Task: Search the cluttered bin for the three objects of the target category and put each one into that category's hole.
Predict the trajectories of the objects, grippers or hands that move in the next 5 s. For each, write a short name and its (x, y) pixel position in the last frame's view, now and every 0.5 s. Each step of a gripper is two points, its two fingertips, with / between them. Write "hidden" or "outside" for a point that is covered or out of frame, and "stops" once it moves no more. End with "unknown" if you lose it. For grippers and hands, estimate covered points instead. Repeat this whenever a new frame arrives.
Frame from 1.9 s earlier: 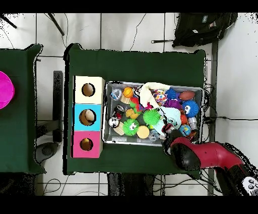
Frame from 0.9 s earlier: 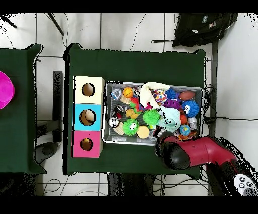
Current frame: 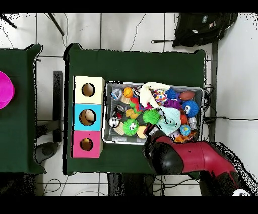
gripper: (154, 125)/(160, 131) (148, 125)/(154, 130) (138, 121)/(144, 125) (137, 120)/(143, 125) (137, 117)/(143, 122) (135, 112)/(141, 116) (133, 110)/(139, 114) (126, 111)/(132, 115) (116, 112)/(123, 114) (119, 114)/(127, 115) (127, 114)/(135, 113)

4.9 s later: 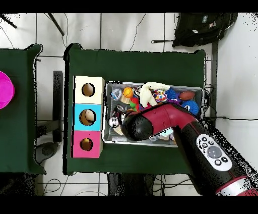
gripper: (126, 115)/(134, 114) (124, 112)/(132, 110) (124, 110)/(132, 107) (129, 108)/(137, 105) (129, 107)/(137, 104) (124, 107)/(131, 103) (123, 107)/(131, 103) (128, 107)/(135, 103) (130, 105)/(136, 102) (130, 105)/(137, 102) (134, 106)/(141, 103)

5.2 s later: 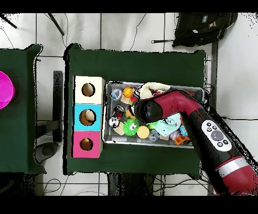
gripper: (135, 107)/(141, 103) (134, 112)/(141, 108) (129, 119)/(135, 115) (125, 124)/(131, 120) (126, 125)/(132, 121) (127, 125)/(133, 121) (127, 124)/(133, 120) (126, 123)/(132, 118) (127, 122)/(133, 118) (129, 122)/(135, 117) (132, 120)/(138, 115)

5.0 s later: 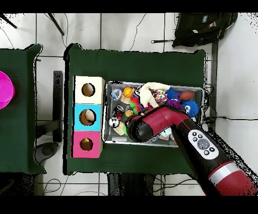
gripper: (132, 120)/(138, 115) (132, 115)/(138, 111) (130, 113)/(135, 109) (129, 113)/(135, 109) (131, 114)/(136, 110) (135, 112)/(135, 112) (135, 112)/(135, 112) (133, 113)/(133, 113) (131, 117)/(131, 117) (129, 120)/(129, 120) (129, 125)/(129, 125)

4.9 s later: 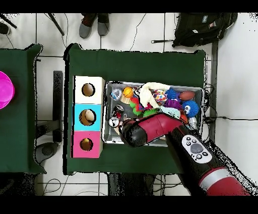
gripper: (129, 124)/(129, 124) (130, 128)/(130, 128) (132, 128)/(132, 128) (130, 130)/(130, 130) (123, 133)/(123, 133) (112, 144)/(112, 144) (106, 159)/(106, 159) (109, 167)/(109, 167) (112, 166)/(112, 166) (105, 166)/(105, 166) (97, 171)/(97, 171)

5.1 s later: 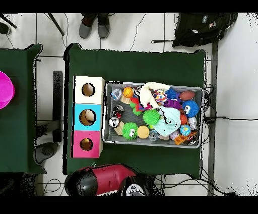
yellow plush toy: hidden hidden hidden hidden hidden (85, 172) (85, 169) (85, 165) (85, 162) stops
gripper: (95, 172)/(95, 172) (91, 175)/(91, 175) (89, 174)/(89, 174) (89, 174)/(89, 174) (89, 174)/(89, 174) (88, 173)/(88, 173) (87, 170)/(87, 170) (88, 165)/(88, 165) (88, 160)/(88, 160) stops

